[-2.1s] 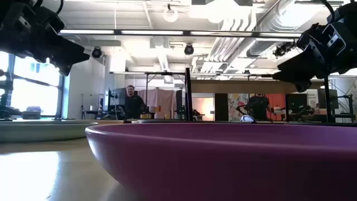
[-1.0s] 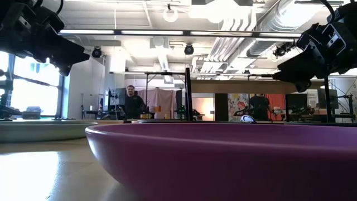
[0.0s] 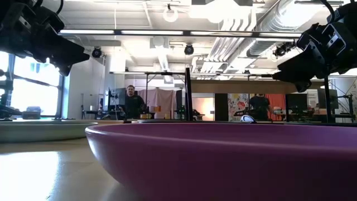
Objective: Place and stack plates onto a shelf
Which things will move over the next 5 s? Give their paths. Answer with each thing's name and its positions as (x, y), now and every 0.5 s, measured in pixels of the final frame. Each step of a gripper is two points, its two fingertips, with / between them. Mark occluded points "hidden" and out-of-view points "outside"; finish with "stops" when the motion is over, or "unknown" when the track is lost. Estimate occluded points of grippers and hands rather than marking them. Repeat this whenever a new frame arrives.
robot's left gripper: (89, 57)/(85, 52) (89, 57)/(85, 51) (91, 54)/(87, 48) (94, 58)/(93, 50) (95, 60)/(95, 51) (97, 33)/(96, 24) (92, 4)/outside (103, 2)/outside (111, 23)/(113, 15) (111, 30)/(114, 23) (111, 30)/(114, 23)
robot's right gripper: (277, 70)/(273, 77) (277, 70)/(273, 77) (277, 70)/(273, 77) (278, 70)/(272, 76) (273, 61)/(269, 69) (278, 8)/(273, 19) outside (265, 1)/(265, 14) (261, 47)/(267, 57) (268, 74)/(278, 83) (288, 105)/(300, 110)

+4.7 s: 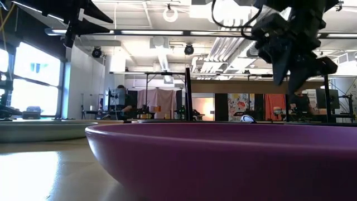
black plate: (334, 133) (334, 133) (334, 133) (334, 133) (324, 118) (298, 89) (272, 56) (264, 31) (269, 48) (274, 66) (277, 76)
robot's right gripper: (276, 89)/(287, 96) (295, 117)/(306, 121) (298, 133)/(309, 133) (305, 136)/(310, 136) (304, 122)/(304, 122) (273, 76)/(273, 76) (257, 21)/(257, 21) (249, 14)/(249, 14) (263, 59)/(263, 59) (264, 78)/(264, 78) (266, 80)/(266, 80)

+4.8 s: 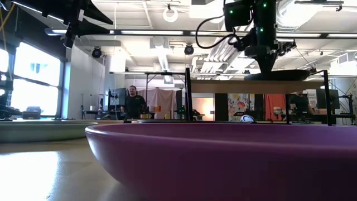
robot's right gripper: (265, 79)/(265, 79) (266, 80)/(266, 80) (266, 80)/(266, 80) (267, 80)/(267, 80) (262, 75)/(262, 75) (264, 77)/(264, 77) (265, 77)/(265, 77) (265, 77)/(265, 77) (263, 78)/(265, 78) (254, 67)/(257, 67) (239, 42)/(243, 46)

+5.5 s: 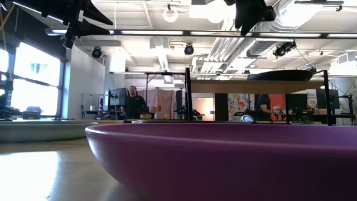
robot's left gripper: (111, 32)/(114, 25) (111, 32)/(113, 25) (111, 32)/(114, 25) (118, 28)/(120, 20) (136, 31)/(139, 24) (140, 63)/(145, 57) (140, 95)/(145, 90) (146, 111)/(152, 106) (150, 123)/(157, 118) (149, 129)/(155, 125) (149, 128)/(154, 125)
robot's right gripper: (238, 30)/(242, 35) (257, 40)/(262, 45) (257, 54)/(263, 59) (257, 55)/(263, 60) (253, 59)/(258, 62) stops

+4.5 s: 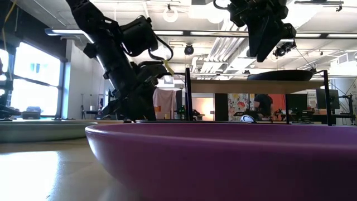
dark gray plate: (192, 128) (187, 127) (183, 124) (184, 104) (182, 77) (186, 73) (191, 69) (195, 65) (197, 65) (205, 66) (225, 71)
robot's left gripper: (149, 129)/(155, 125) (149, 128)/(154, 125) (152, 127)/(152, 127) (156, 110)/(156, 110) (152, 89)/(152, 89) (155, 82)/(155, 82) (163, 75)/(163, 75) (163, 74)/(163, 74) (164, 73)/(165, 73) (171, 66)/(175, 60) (179, 54)/(182, 47)
robot's right gripper: (253, 58)/(258, 62) (253, 58)/(258, 62) (253, 58)/(258, 62) (250, 57)/(255, 61) (240, 56)/(246, 60) (227, 55)/(235, 60) (225, 55)/(233, 59) (230, 57)/(230, 58) (231, 58)/(231, 58) (233, 59)/(233, 59) (250, 62)/(250, 62)

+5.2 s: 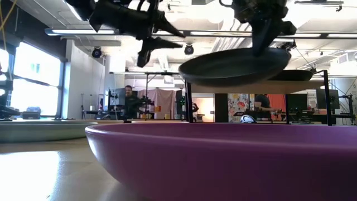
dark gray plate: (235, 67) (249, 55) (264, 42) (272, 40) (277, 42) (276, 57) (276, 67) (276, 72) stops
robot's left gripper: (184, 45)/(186, 38) (189, 29)/(190, 21) (189, 29)/(190, 21) (188, 31)/(190, 23) (175, 23)/(175, 16) (163, 31)/(163, 25) (158, 42)/(159, 36) (157, 44)/(158, 39) stops
robot's right gripper: (255, 56)/(255, 56) (272, 46)/(272, 46) (285, 34)/(285, 34) (301, 29)/(301, 29) (308, 39)/(308, 39) (300, 61)/(300, 61) (303, 67)/(303, 67) (303, 69)/(303, 69) stops

